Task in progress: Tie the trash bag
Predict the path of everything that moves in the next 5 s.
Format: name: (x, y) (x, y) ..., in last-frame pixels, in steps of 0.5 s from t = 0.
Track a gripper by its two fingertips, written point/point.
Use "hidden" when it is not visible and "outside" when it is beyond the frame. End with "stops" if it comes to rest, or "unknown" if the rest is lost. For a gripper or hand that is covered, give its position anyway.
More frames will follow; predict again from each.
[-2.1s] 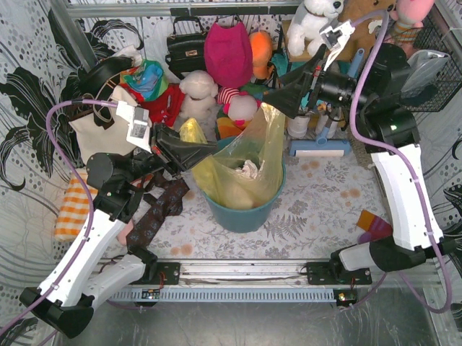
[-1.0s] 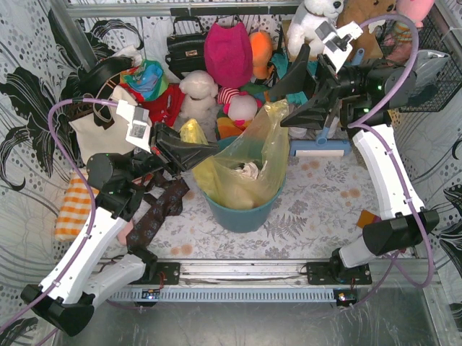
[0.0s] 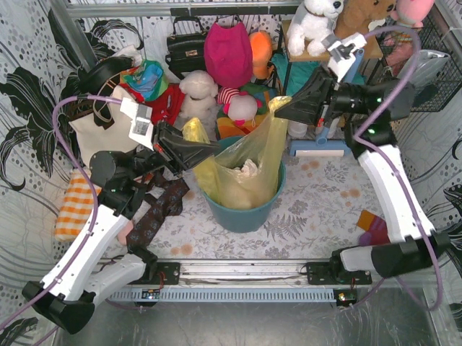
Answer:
yellow trash bag: (243, 165) (240, 169) (236, 175) (235, 176) (235, 175) (237, 173) (238, 174) (237, 177) stops
robot's left gripper: (219, 145)/(219, 145) (231, 144)/(231, 144) (240, 154)/(240, 154) (232, 140)/(235, 149) (200, 115)/(211, 137) (242, 147)/(246, 167) (248, 140)/(258, 156) (241, 137)/(252, 156) (253, 150)/(257, 159) (257, 156)/(257, 156) (253, 155)/(253, 155)
robot's right gripper: (276, 112)/(276, 112) (278, 127)/(278, 127) (235, 150)/(235, 150) (233, 155)/(233, 155) (235, 156)/(235, 156) (248, 134)/(248, 134) (252, 136)/(252, 136) (250, 163)/(250, 163) (248, 166)/(248, 166) (243, 174)/(243, 158) (240, 176)/(241, 174)

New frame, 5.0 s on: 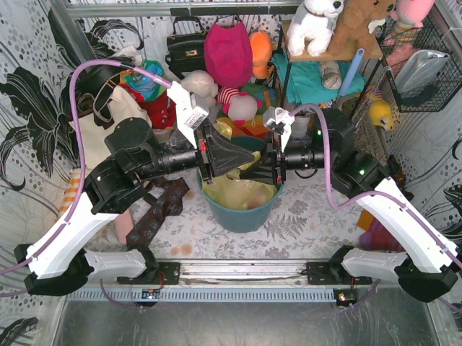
robot's left gripper: (253, 155)/(253, 155) (247, 156)/(247, 156) (233, 168)/(233, 168) (238, 168)/(238, 168) (233, 165)/(233, 165) (228, 156)/(234, 171) (233, 155)/(239, 167) (231, 157)/(237, 168) (237, 166)/(237, 166) (240, 177)/(240, 177) (240, 182)/(240, 182)
robot's right gripper: (240, 175)/(240, 173) (243, 176)/(243, 176) (248, 183)/(251, 166) (240, 177)/(241, 152) (242, 167)/(242, 167) (242, 170)/(242, 170) (240, 169)/(240, 169) (240, 169)/(240, 169) (241, 171)/(241, 156) (220, 149)/(221, 127) (214, 151)/(212, 127)

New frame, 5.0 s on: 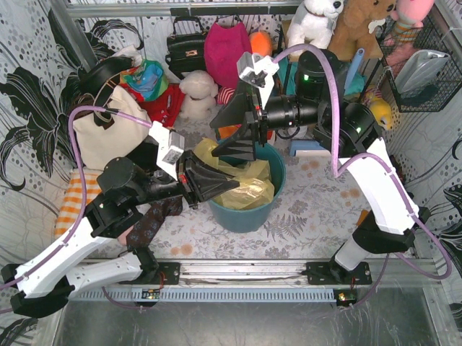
robot's left gripper: (240, 182)/(240, 182) (240, 182)/(240, 182) (239, 183)/(239, 183) (238, 183)/(238, 183) (238, 183)/(238, 183) (238, 182)/(238, 182) (238, 182)/(238, 182) (238, 180)/(238, 180) (232, 157)/(232, 157) (228, 148)/(228, 148) (226, 146)/(226, 146)
robot's right gripper: (214, 151)/(212, 126) (211, 156)/(208, 139) (207, 148)/(207, 144) (202, 133)/(202, 132) (205, 138)/(206, 121) (204, 145)/(203, 126) (203, 145)/(202, 125) (202, 135)/(202, 135) (207, 125)/(207, 125) (232, 118)/(232, 118) (246, 121)/(246, 121)

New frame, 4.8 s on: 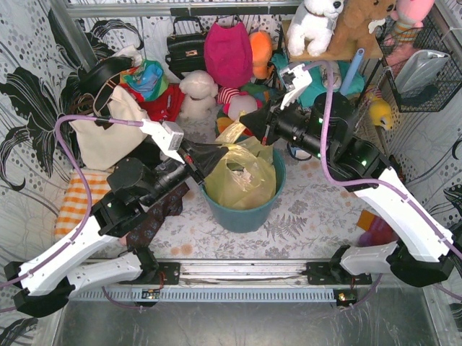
robot's right gripper: (241, 118)/(241, 118) (247, 128)/(247, 128) (236, 149)/(236, 149) (231, 167)/(231, 167) (235, 167)/(235, 167) (240, 157)/(240, 157) (241, 154)/(241, 154) (239, 155)/(239, 155) (238, 159)/(238, 159) (237, 149)/(237, 149) (231, 147)/(231, 147)

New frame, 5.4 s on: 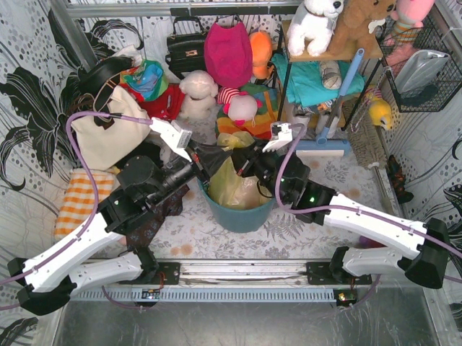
yellow trash bag: (240, 173) (239, 173) (238, 174) (237, 174) (236, 174) (235, 174) (235, 174) (234, 174) (233, 174) stops
robot's left gripper: (231, 149)/(231, 149) (236, 160)/(236, 160) (233, 177)/(233, 177) (228, 185)/(231, 190) (199, 152)/(215, 166) (202, 126)/(219, 128) (219, 139)/(230, 139) (224, 146)/(224, 146) (223, 157)/(223, 157) (222, 164)/(223, 165) (205, 149)/(211, 151)
robot's right gripper: (228, 149)/(228, 149) (223, 144)/(223, 144) (229, 141)/(229, 141) (229, 140)/(229, 140) (228, 140)/(228, 140) (226, 141)/(226, 141) (226, 141)/(226, 141) (228, 140)/(228, 140) (223, 140)/(223, 140) (217, 143)/(217, 143) (213, 148)/(213, 148)

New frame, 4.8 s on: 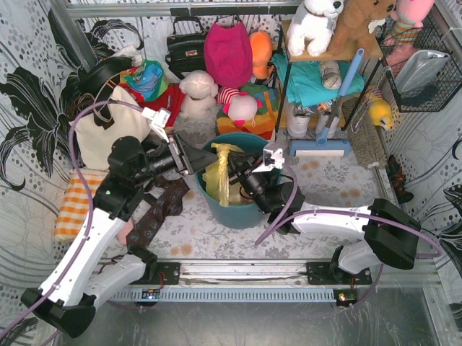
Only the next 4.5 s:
robot's left gripper: (214, 156)/(219, 157) (204, 143)/(211, 144) (211, 144)/(217, 144) (216, 143)/(216, 143) (216, 142)/(216, 142) (216, 142)/(216, 142) (217, 141)/(217, 141) (216, 141)/(216, 141) (217, 129)/(217, 129) (217, 114)/(217, 114)
robot's right gripper: (214, 147)/(214, 147) (212, 149)/(212, 149) (211, 150)/(211, 150) (211, 150)/(211, 150) (219, 153)/(224, 150) (226, 168)/(232, 165) (214, 191)/(224, 186) (219, 190)/(219, 190) (234, 191)/(234, 191) (243, 200)/(243, 200)

